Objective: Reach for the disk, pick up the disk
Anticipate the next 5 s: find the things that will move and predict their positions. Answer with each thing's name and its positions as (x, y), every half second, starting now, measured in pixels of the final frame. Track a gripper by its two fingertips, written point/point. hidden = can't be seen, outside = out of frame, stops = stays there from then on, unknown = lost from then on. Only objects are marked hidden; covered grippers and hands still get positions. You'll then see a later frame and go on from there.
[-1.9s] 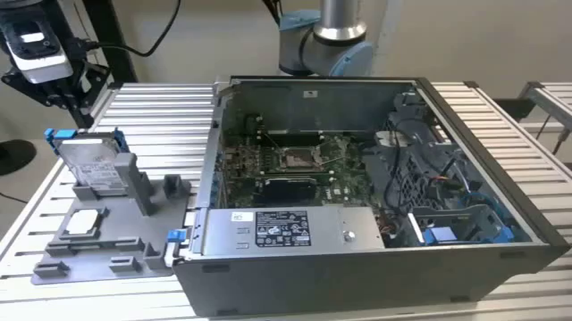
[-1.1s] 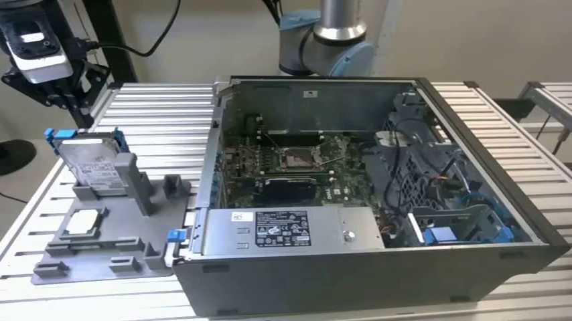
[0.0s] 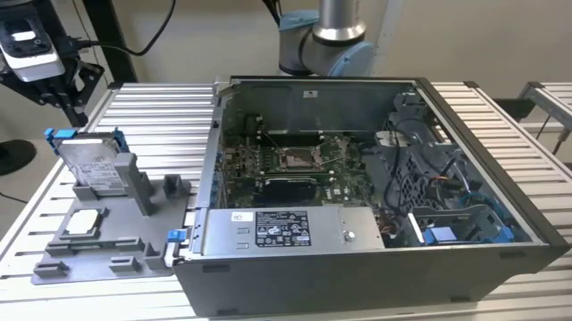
black robot gripper: (78, 126)/(83, 125) (70, 125)/(76, 124) (64, 124)/(70, 123) (61, 123)/(67, 122) (59, 122)/(64, 121) stops

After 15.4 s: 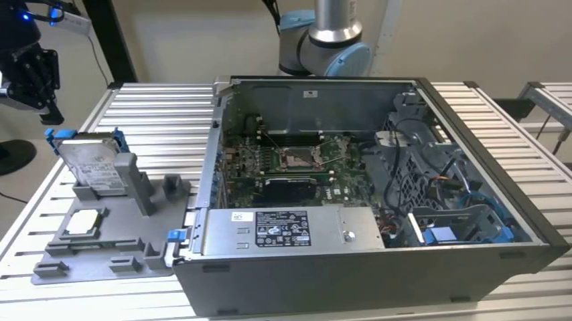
black robot gripper: (52, 124)/(55, 120) (50, 127)/(58, 118) (49, 129)/(60, 117) (49, 132)/(61, 119) (50, 134)/(62, 120) (50, 136)/(64, 121) (51, 138)/(65, 122) (53, 140)/(67, 124) (55, 142)/(68, 126) (56, 144)/(70, 128) (59, 146)/(72, 130)

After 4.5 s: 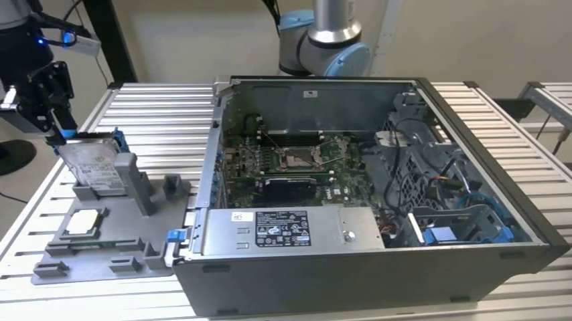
black robot gripper: (56, 144)/(70, 128) (59, 146)/(72, 130) (62, 149)/(75, 133) (64, 151)/(77, 136) (67, 154)/(80, 138) (69, 156)/(82, 140) (71, 158)/(83, 142) (73, 160)/(85, 144) (75, 162)/(87, 146) stops

